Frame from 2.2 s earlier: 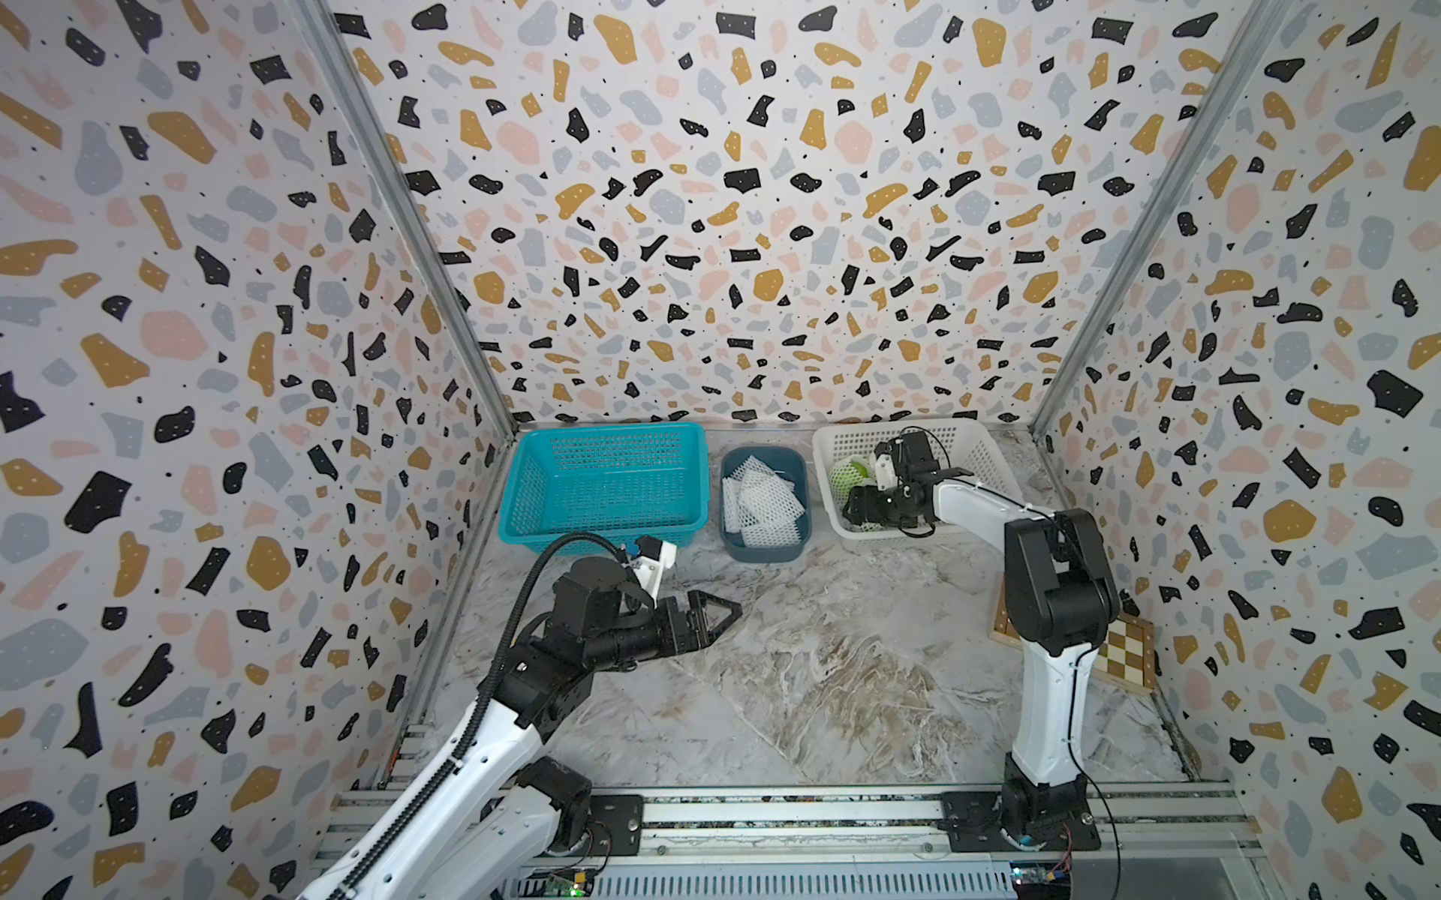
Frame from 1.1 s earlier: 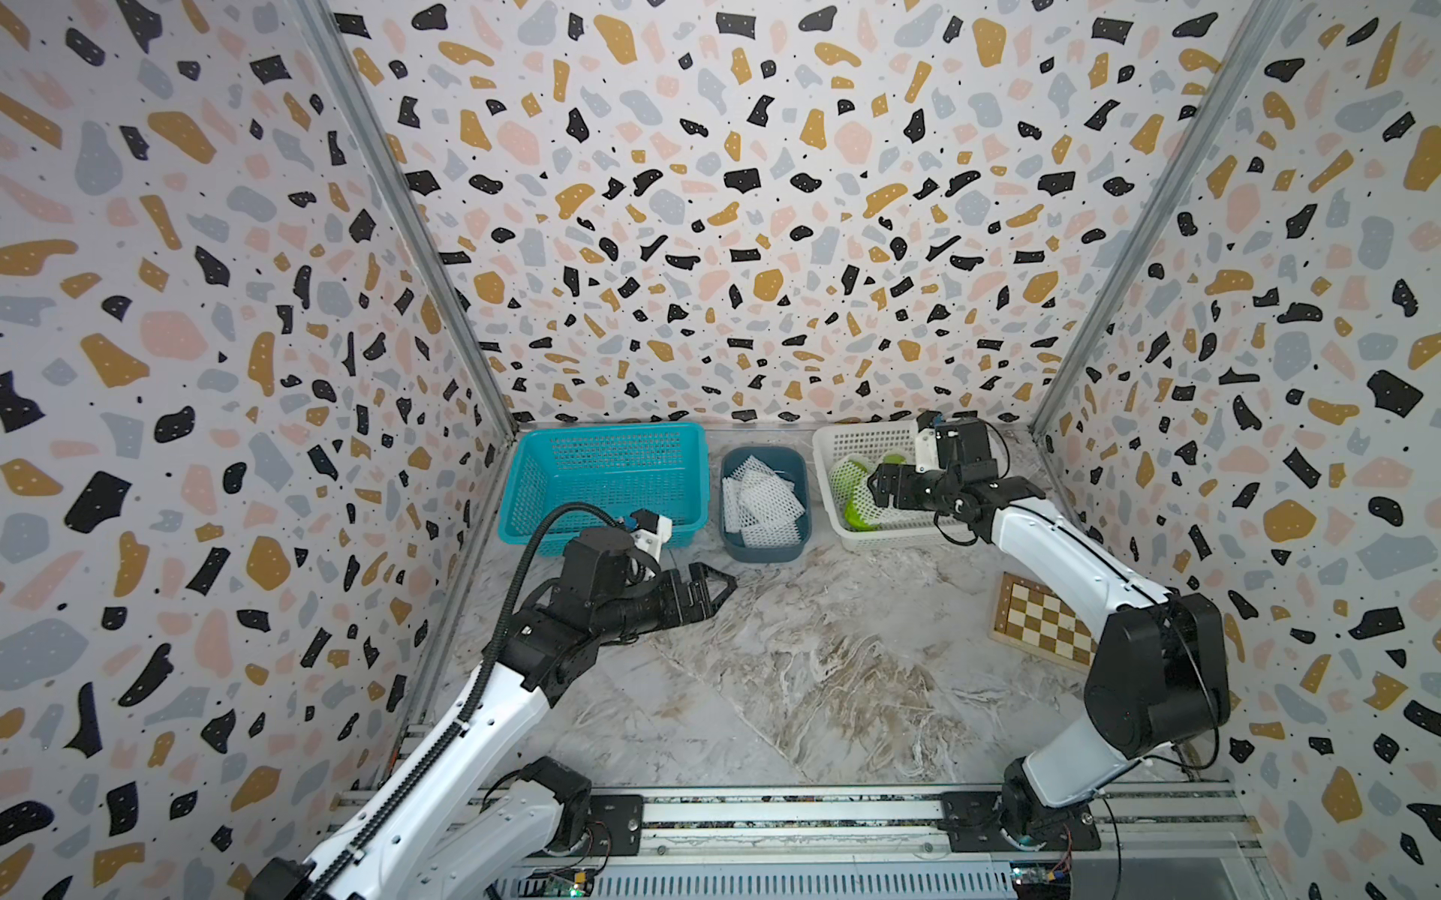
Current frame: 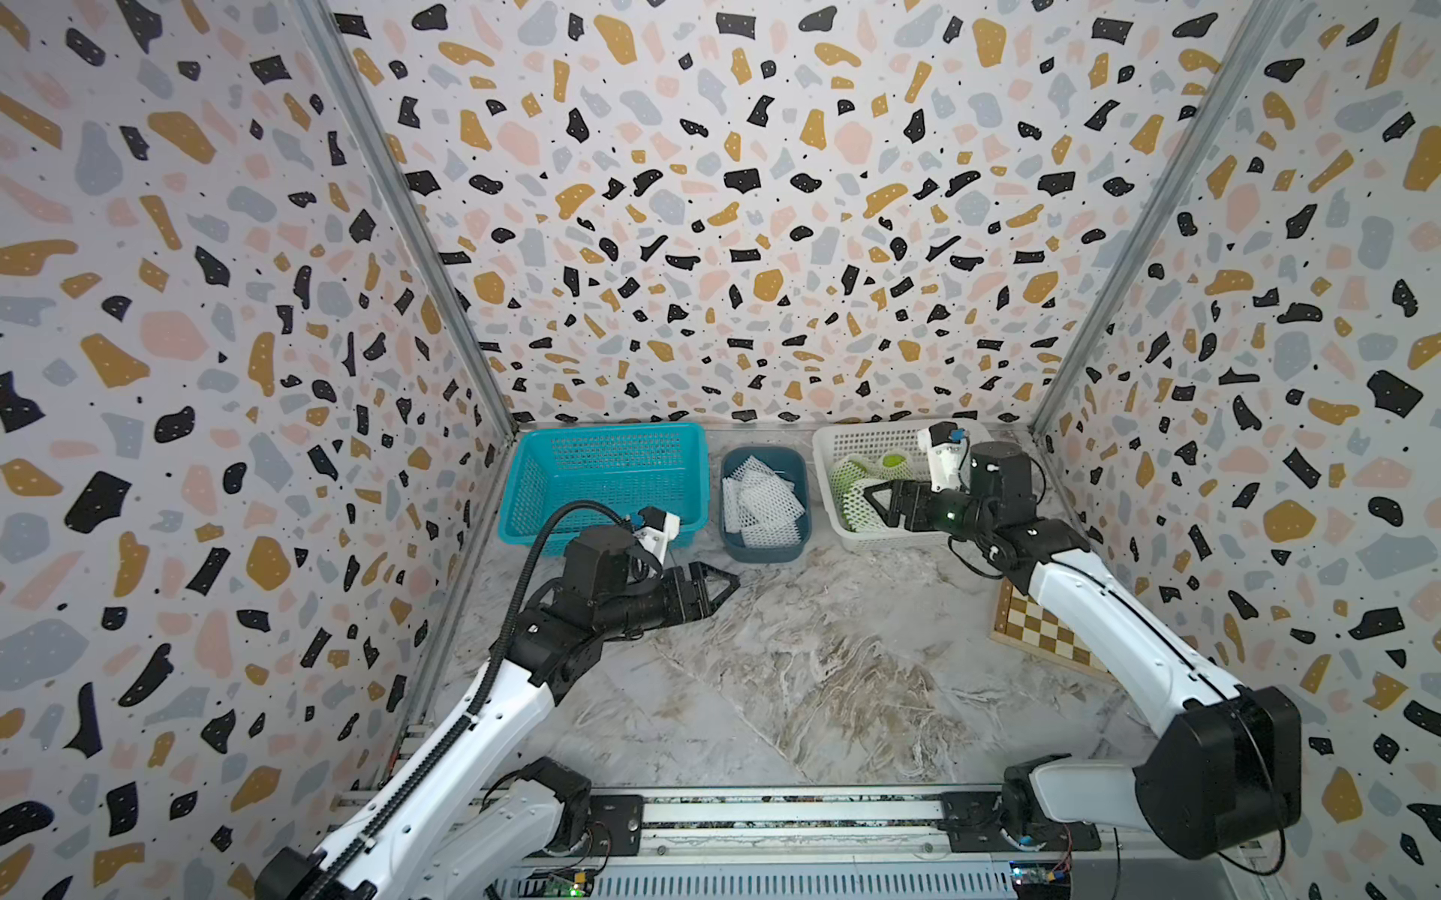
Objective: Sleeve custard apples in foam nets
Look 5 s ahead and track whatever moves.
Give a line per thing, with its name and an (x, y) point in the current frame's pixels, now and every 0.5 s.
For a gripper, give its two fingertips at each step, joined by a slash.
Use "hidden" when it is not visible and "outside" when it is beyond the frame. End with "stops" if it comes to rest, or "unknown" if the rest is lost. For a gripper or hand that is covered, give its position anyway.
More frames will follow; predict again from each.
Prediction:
green custard apple: (862, 511) (862, 511) hidden hidden (862, 511) (862, 511) (862, 511) hidden (799, 628) stops
white foam net: hidden (830, 564) (815, 581) (806, 587) (762, 585) (749, 603) (743, 607) (739, 606) (728, 609) stops
robot's left gripper: (704, 591)/(737, 581) (744, 572)/(761, 566) (778, 576)/(787, 573) (788, 573)/(788, 573) (747, 577)/(747, 577) (736, 592)/(737, 592) (734, 594)/(735, 594) (731, 591)/(731, 590) (718, 594)/(719, 594) stops
robot's right gripper: (864, 493)/(900, 493) (819, 567)/(835, 549) (802, 586)/(810, 559) (799, 585)/(812, 554) (845, 488)/(884, 487) (847, 492)/(895, 499) (844, 509)/(881, 513) (849, 490)/(886, 492) (801, 601)/(834, 587) (780, 640)/(813, 618) (773, 649)/(814, 621)

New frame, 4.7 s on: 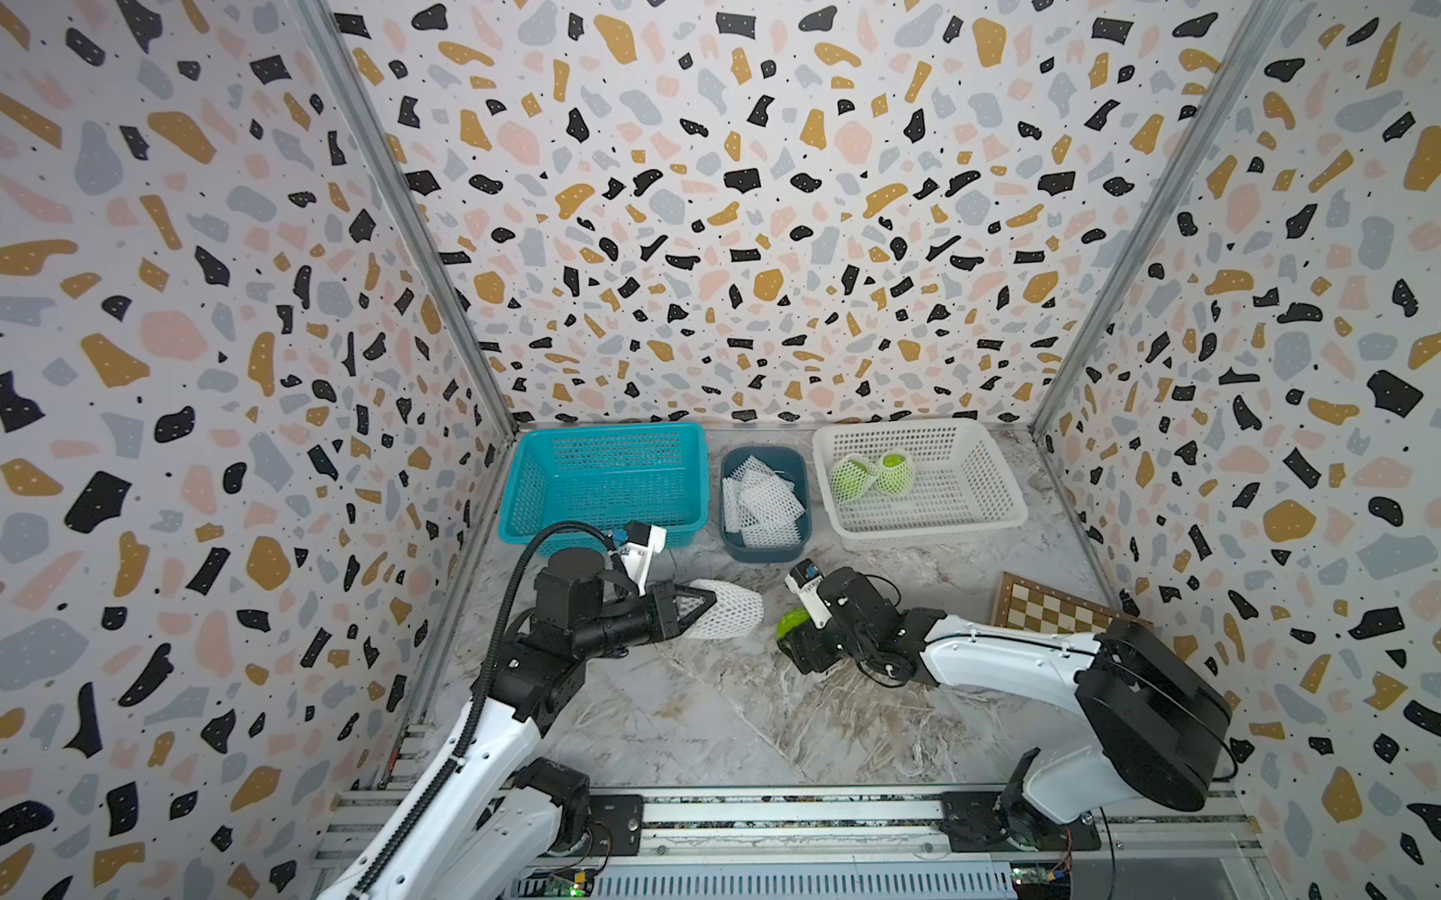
white foam net: (723, 610) (723, 610) (741, 604) (760, 599) (782, 596) (798, 556) (787, 503) (782, 495) stops
robot's left gripper: (713, 597)/(714, 597) (715, 598)/(716, 598) (727, 593)/(728, 593) (752, 586)/(753, 586) (770, 600)/(771, 600) (723, 574)/(749, 575) (766, 574)/(778, 579) (790, 551)/(794, 556) (780, 524)/(779, 533) (760, 529)/(758, 533) (751, 525)/(749, 528)
robot's right gripper: (779, 645)/(812, 623) (776, 643)/(818, 613) (805, 613)/(822, 596) (800, 628)/(800, 618) (803, 619)/(801, 615) (815, 570)/(815, 570) (804, 517)/(803, 517) (786, 513)/(785, 513) stops

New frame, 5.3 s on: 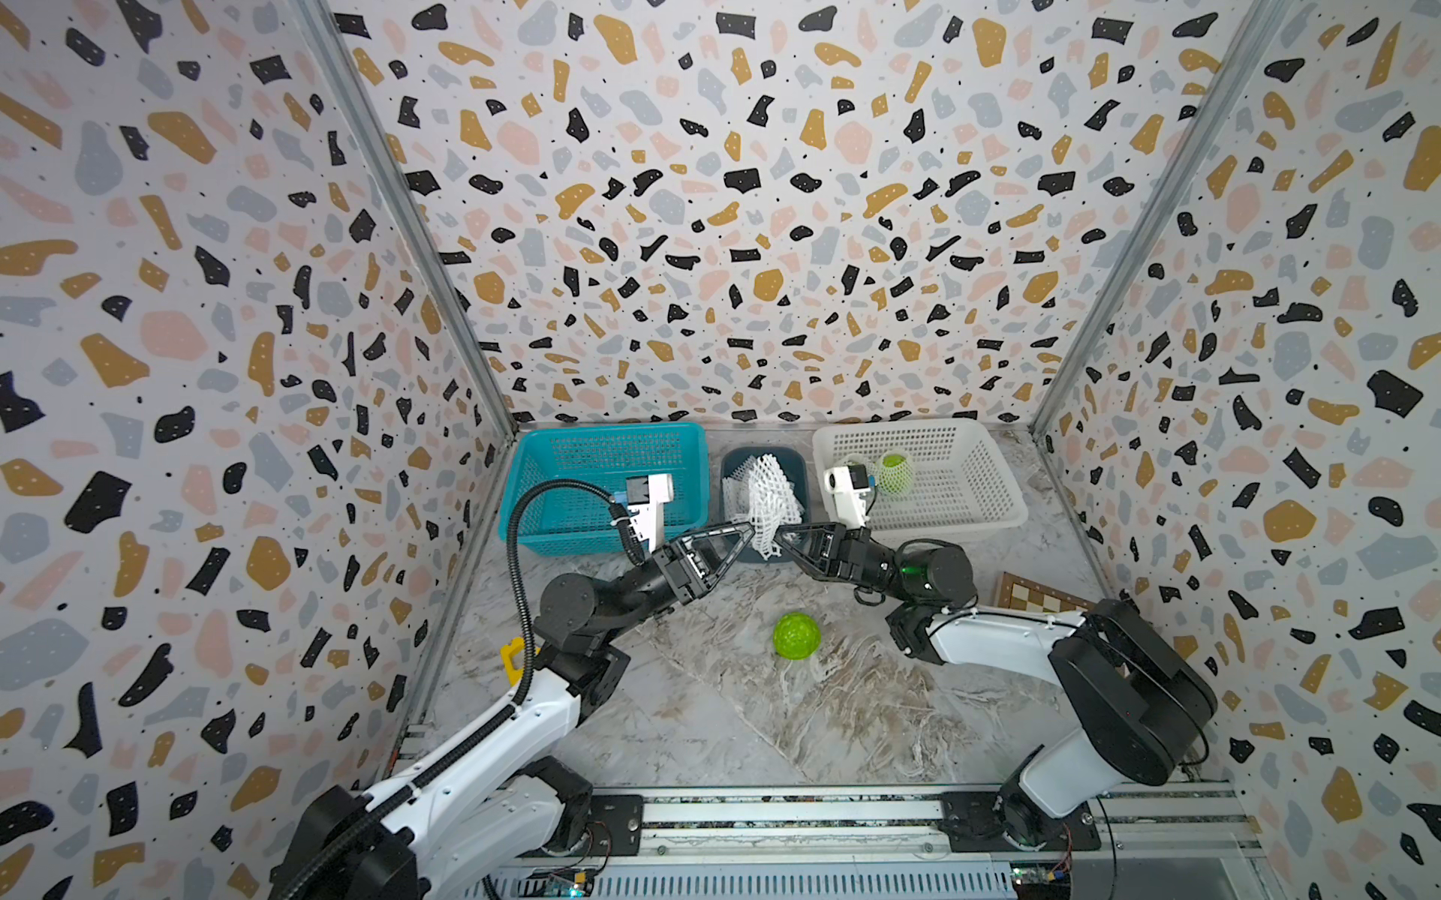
white foam net: (768, 504) (764, 502) (765, 502) (769, 505) (772, 509) (771, 515) (775, 531) (775, 521) (774, 517) (769, 538) (766, 535)
robot's left gripper: (753, 522)/(750, 527) (755, 522)/(751, 528) (742, 531)/(740, 534) (744, 535)/(744, 535) (747, 542)/(747, 542) (750, 546)/(750, 546) (754, 549)/(756, 548) (789, 547)/(773, 550) (767, 543)/(745, 552) (761, 543)/(741, 547) (780, 554)/(757, 563)
robot's right gripper: (773, 528)/(772, 528) (769, 526)/(768, 526) (778, 519)/(777, 520) (790, 524)/(780, 526) (804, 520)/(793, 523) (800, 535)/(798, 536) (804, 542)/(803, 542) (805, 529)/(804, 529) (808, 520)/(807, 520) (805, 541)/(805, 541) (790, 538)/(789, 538)

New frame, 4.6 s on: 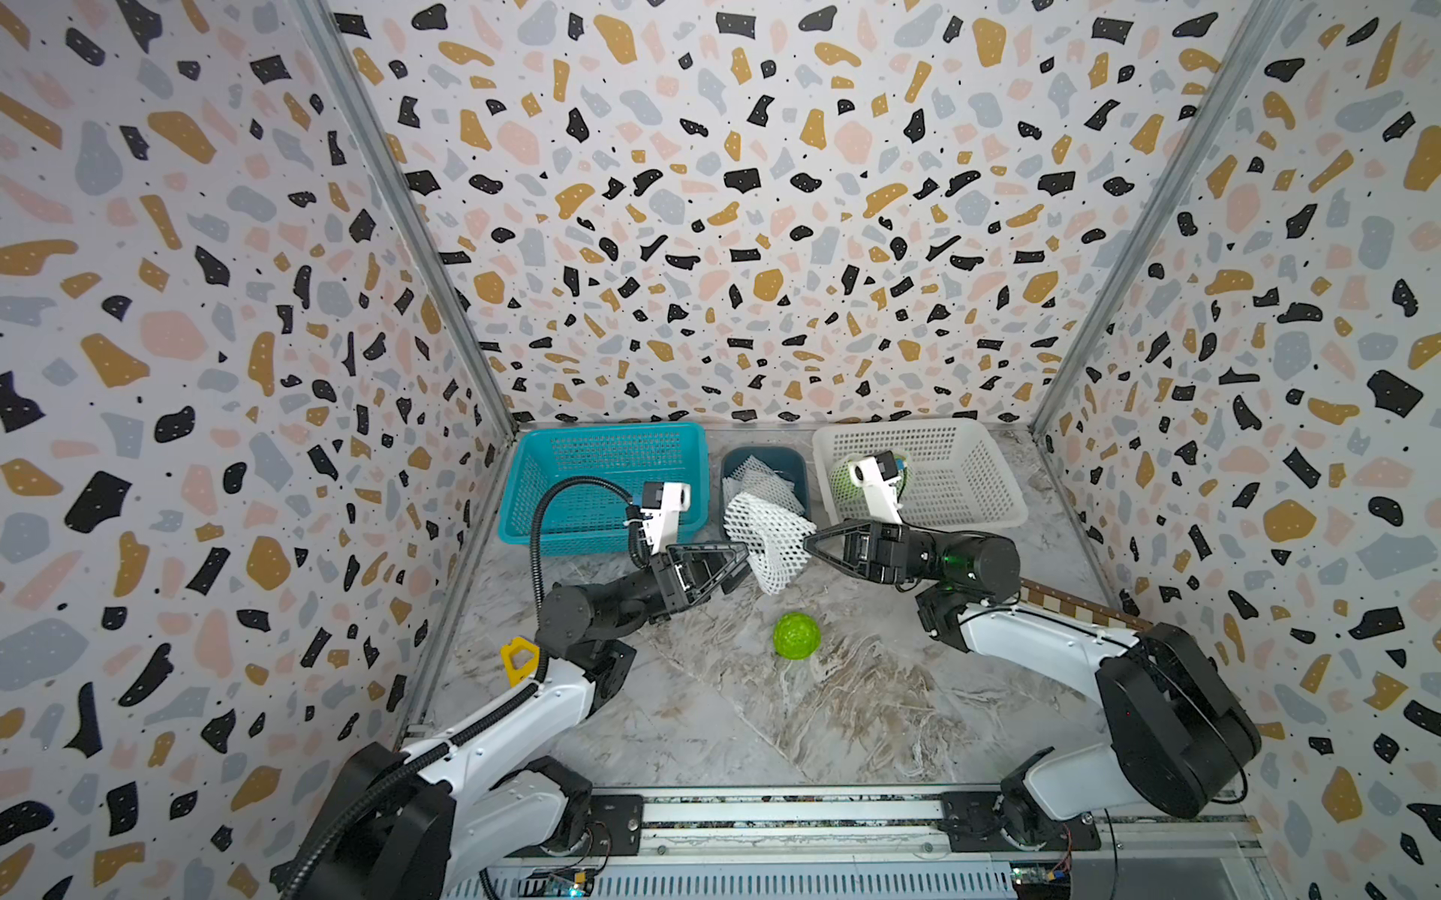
white foam net: (768, 542) (765, 534) (765, 532) (775, 562) (782, 570) (786, 563) (788, 562) (761, 535) (768, 562) (774, 570) (780, 577)
robot's left gripper: (767, 547)/(747, 550) (778, 555)/(755, 564) (754, 547)/(738, 552) (744, 547)/(738, 548) (749, 554)/(746, 554) (772, 571)/(765, 573) (788, 582)/(783, 587) (770, 574)/(763, 581) (754, 569)/(745, 575) stops

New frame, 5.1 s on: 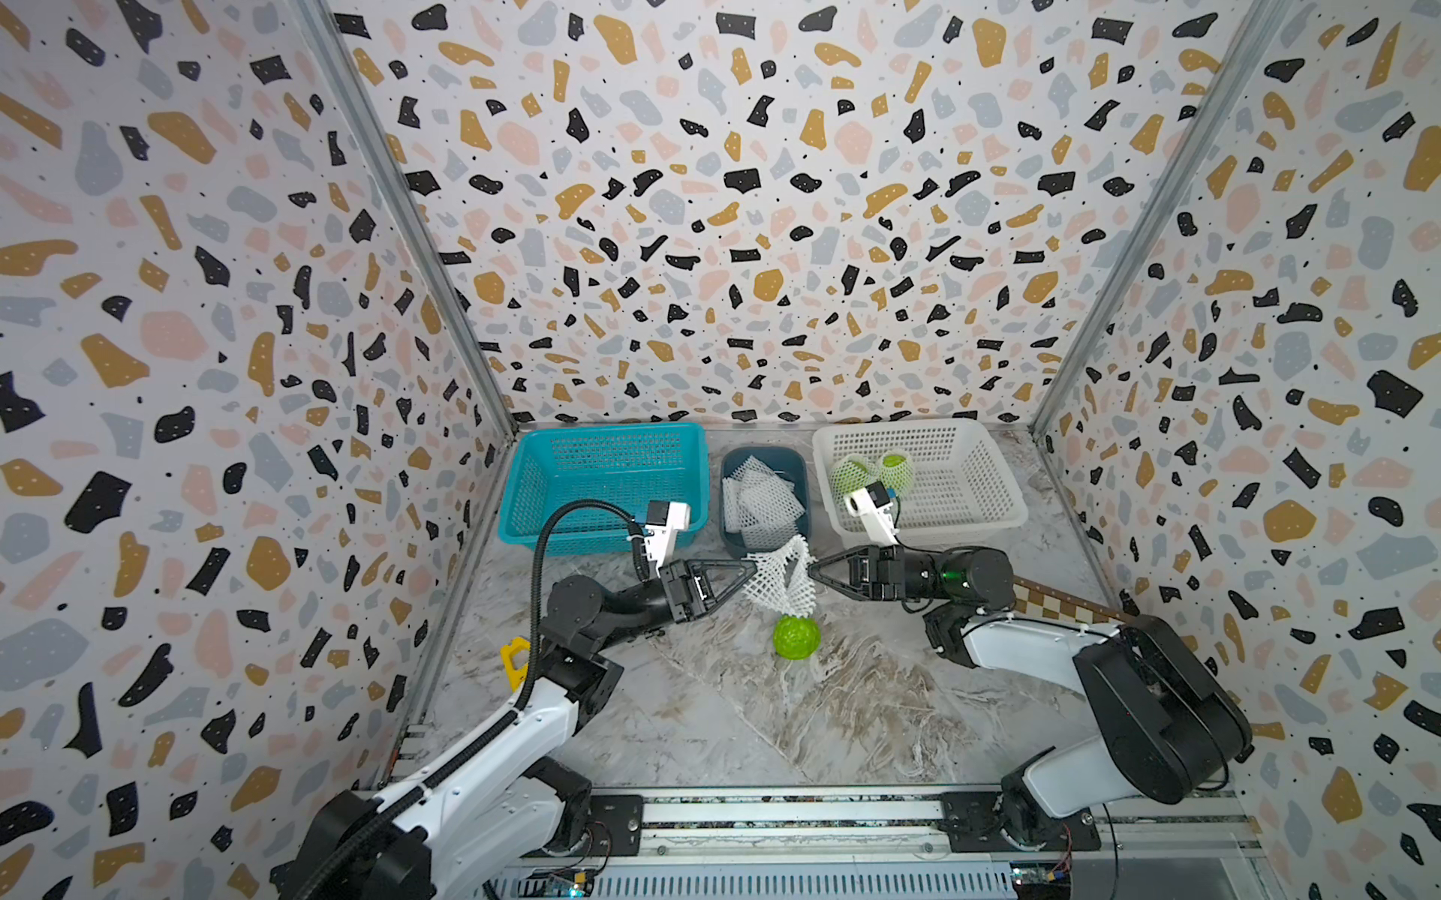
white foam net: (781, 578) (790, 578) (795, 594) (795, 607) (795, 621) (797, 627) (801, 635) (805, 640) (806, 645) stops
robot's left gripper: (753, 565)/(753, 565) (761, 574)/(762, 574) (766, 589)/(767, 589) (768, 610)/(768, 610) (769, 619)/(770, 618) (772, 628)/(773, 627) (775, 629)/(775, 627) (777, 640)/(778, 639) (777, 645)/(778, 644) (776, 652)/(777, 651) (776, 661)/(777, 660)
robot's right gripper: (810, 567)/(809, 567) (825, 583)/(825, 583) (827, 602)/(827, 602) (828, 614)/(828, 615) (827, 626)/(827, 627) (829, 628)/(829, 629) (830, 638)/(830, 638) (830, 638)/(830, 639) (826, 640)/(827, 641) (830, 640)/(830, 640) (823, 650)/(823, 650)

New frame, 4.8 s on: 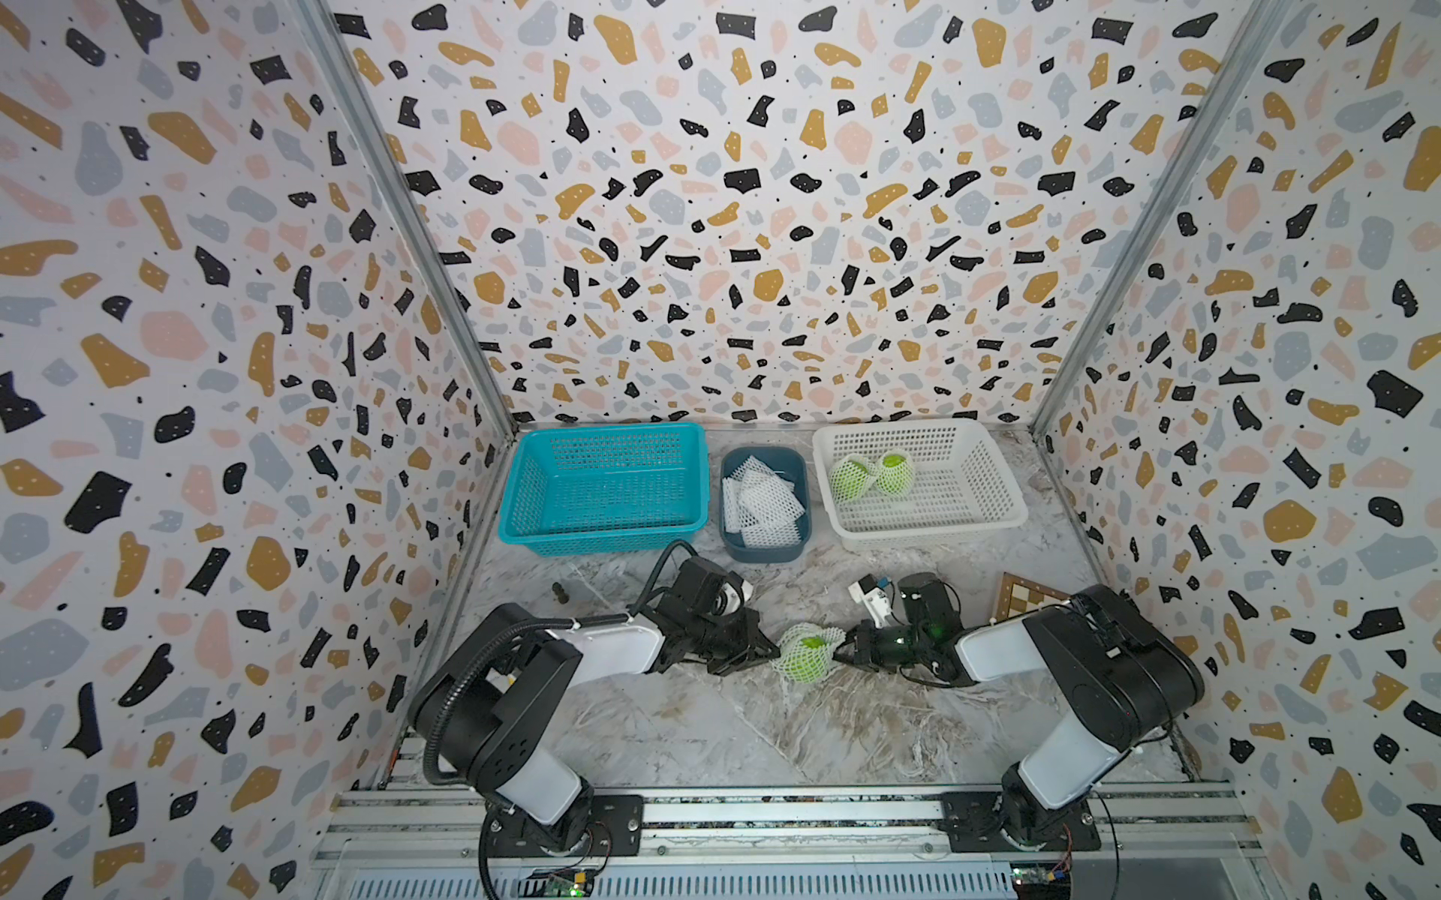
robot's left gripper: (778, 656)/(779, 655) (774, 662)/(775, 662) (773, 661)/(778, 660) (766, 665)/(780, 660) (761, 658)/(778, 652) (750, 664)/(768, 658) (735, 670)/(752, 664) (730, 671)/(747, 664) (729, 674)/(746, 668) (723, 666)/(740, 659) (730, 608)/(741, 605)
robot's right gripper: (825, 652)/(826, 653) (821, 647)/(822, 647) (827, 634)/(838, 636) (840, 625)/(864, 628) (821, 619)/(860, 610) (791, 652)/(836, 629) (785, 659)/(822, 635) (777, 673)/(815, 643) (775, 682)/(812, 651) (777, 679)/(807, 649) (778, 659)/(798, 614)

